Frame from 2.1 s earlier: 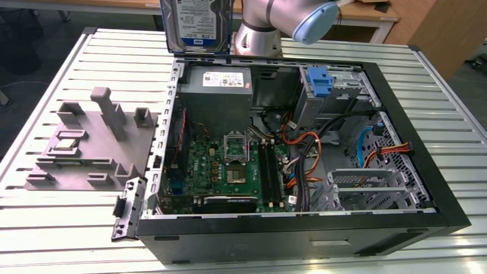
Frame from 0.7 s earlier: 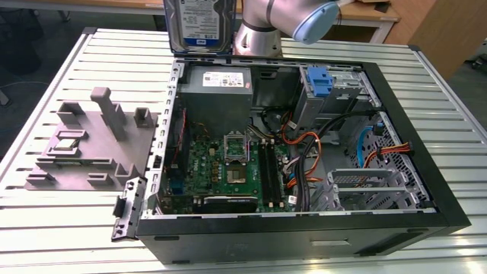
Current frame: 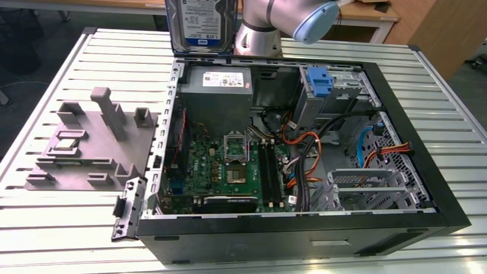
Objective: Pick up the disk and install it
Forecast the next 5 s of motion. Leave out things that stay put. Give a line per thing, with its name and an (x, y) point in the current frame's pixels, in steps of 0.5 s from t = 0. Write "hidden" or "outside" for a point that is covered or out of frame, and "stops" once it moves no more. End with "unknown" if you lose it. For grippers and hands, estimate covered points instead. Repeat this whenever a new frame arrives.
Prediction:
hard disk drive in blue caddy: (202, 24) (203, 24) (204, 24) (206, 24) (207, 24) (208, 24) (209, 24) (210, 24) stops

